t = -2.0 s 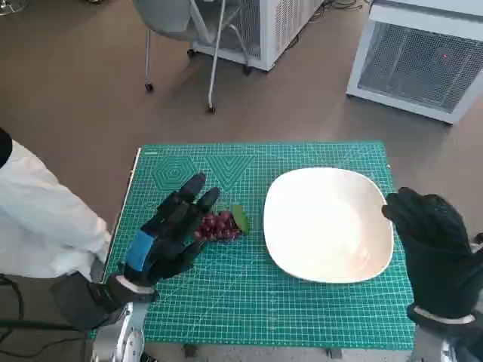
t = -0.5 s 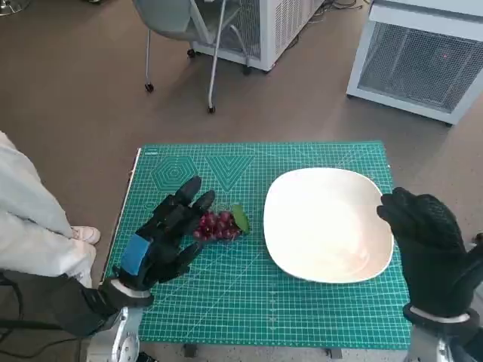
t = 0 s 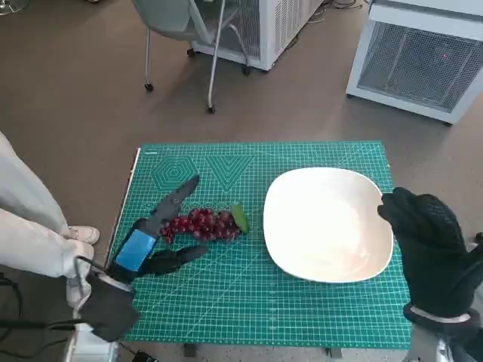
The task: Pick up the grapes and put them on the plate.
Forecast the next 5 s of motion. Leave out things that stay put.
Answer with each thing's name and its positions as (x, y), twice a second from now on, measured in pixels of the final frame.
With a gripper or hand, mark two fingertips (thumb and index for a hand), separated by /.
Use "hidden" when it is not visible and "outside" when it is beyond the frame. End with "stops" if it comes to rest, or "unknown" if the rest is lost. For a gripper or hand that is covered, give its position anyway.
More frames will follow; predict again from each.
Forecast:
bunch of red grapes: (208, 225) (208, 225) (208, 225) (208, 225) (208, 225) (209, 224) (210, 223) (209, 224) (209, 223) (213, 216) (218, 202)
left robot gripper: (206, 249)/(197, 177) (205, 256)/(212, 182) (213, 251)/(222, 185) (214, 249)/(223, 190) (213, 247)/(223, 195) (212, 244)/(222, 200) (210, 237)/(222, 204) (210, 233)/(222, 209) (209, 230)/(221, 209) (212, 220)/(227, 201) (214, 206)/(230, 185)

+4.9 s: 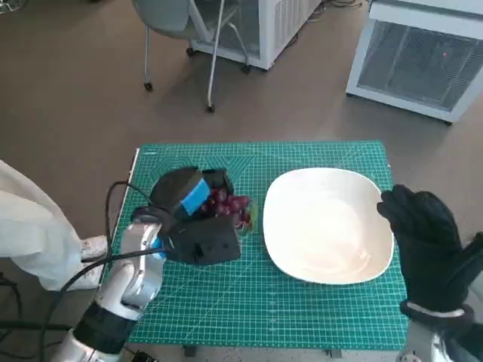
bunch of red grapes: (217, 206) (222, 188) (226, 180) (270, 184) (315, 188) (351, 192) (354, 196) (351, 202) (345, 210) (337, 216) (334, 216)
left robot gripper: (214, 210)/(230, 189) (214, 193)/(232, 168) (217, 186)/(237, 160) (262, 187)/(284, 163) (307, 188)/(330, 165) (344, 190)/(368, 168) (346, 194)/(370, 173) (347, 198)/(375, 167) (348, 203)/(380, 154) (341, 207)/(370, 147) (318, 201)/(335, 133)
right black-gloved robot hand: (480, 235)/(398, 187) (481, 236)/(398, 186) (481, 236)/(399, 186) (481, 243)/(403, 189) (481, 251)/(407, 193) (481, 257)/(411, 196) (481, 260)/(414, 197) stops

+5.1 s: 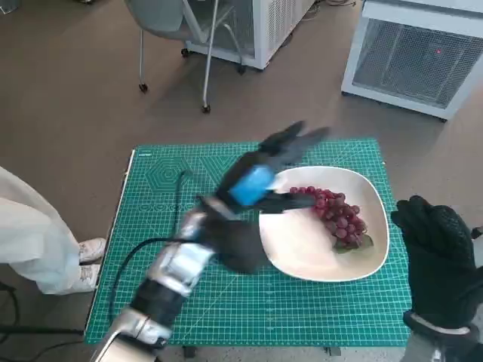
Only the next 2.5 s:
left robot gripper: (314, 200)/(328, 130) (262, 200)/(264, 132) (235, 207)/(239, 148) (219, 213)/(223, 160) (219, 215)/(220, 163) (218, 216)/(219, 163)
right black-gloved robot hand: (481, 262)/(416, 198) (481, 259)/(414, 195) stops

